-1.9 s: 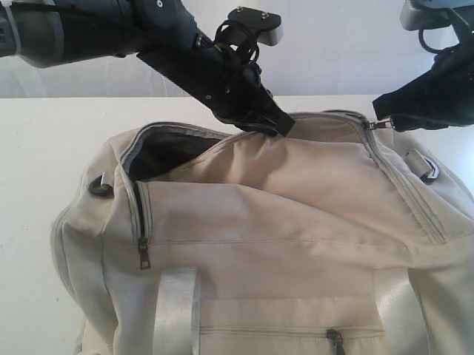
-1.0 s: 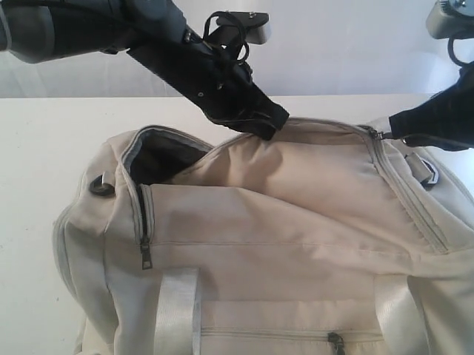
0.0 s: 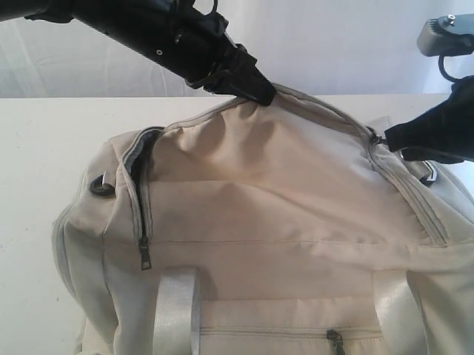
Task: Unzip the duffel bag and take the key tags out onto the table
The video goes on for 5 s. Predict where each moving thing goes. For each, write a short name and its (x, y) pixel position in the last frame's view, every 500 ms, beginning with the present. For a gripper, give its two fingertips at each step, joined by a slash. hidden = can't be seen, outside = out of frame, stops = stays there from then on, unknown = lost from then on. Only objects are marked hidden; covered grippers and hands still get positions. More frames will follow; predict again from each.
robot's left gripper: (271, 94)/(275, 94) (258, 97)/(262, 97) (250, 98)/(254, 97) (245, 100)/(249, 100) (240, 115)/(244, 116) (259, 148)/(262, 148) outside outside outside (180, 232)/(215, 271) (194, 182)/(235, 212)
robot's right gripper: (407, 153)/(408, 153) (427, 158)/(428, 157) (451, 183)/(452, 183) (470, 262)/(471, 261) (456, 229)/(470, 225) (439, 168)/outside (437, 172)/outside (435, 174)/outside (433, 173)/outside (368, 226)/(403, 211) (393, 307)/(402, 303)

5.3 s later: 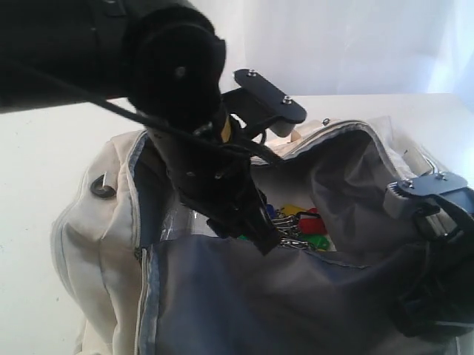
ring of colourful key tags: (280, 230) (280, 230) (279, 231) (273, 237) (267, 234) (261, 216) (258, 184) (256, 158) (218, 123) (144, 65) (73, 53)
robot's left gripper: (215, 194)/(254, 225) (274, 176)/(306, 199) (295, 194)/(305, 231) (300, 221)/(306, 270) (291, 226)/(297, 244) (287, 184)/(293, 202) (280, 135)/(288, 154) (278, 101)/(288, 120) (236, 27)/(249, 49) outside outside
robot's right gripper: (400, 331)/(407, 327) (427, 228)/(436, 224) (439, 228)/(448, 225) (438, 231)/(448, 228) (438, 233)/(448, 229) (439, 234)/(448, 230) (436, 234)/(446, 231) (436, 231)/(445, 228) (435, 225)/(444, 221) (440, 223)/(440, 223) (440, 223)/(440, 223)

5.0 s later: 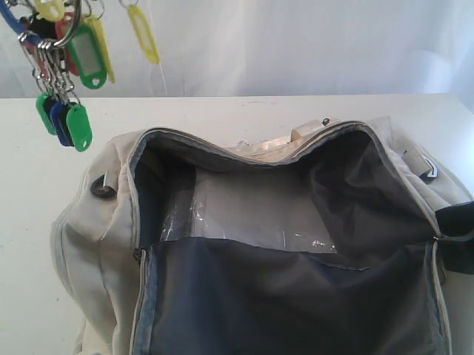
ring of colourful key tags: (73, 53) (6, 137) (24, 216) (41, 296) stops
robot's left gripper: outside outside (8, 210)/(26, 221) (64, 223)/(81, 226) (45, 223)/(88, 230) (9, 184)/(56, 197) (9, 147)/(12, 148) outside outside outside outside

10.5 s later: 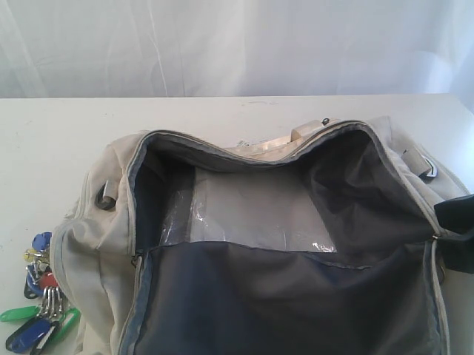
robot's right gripper: (438, 217)/(439, 216) outside outside outside outside outside outside outside outside stops

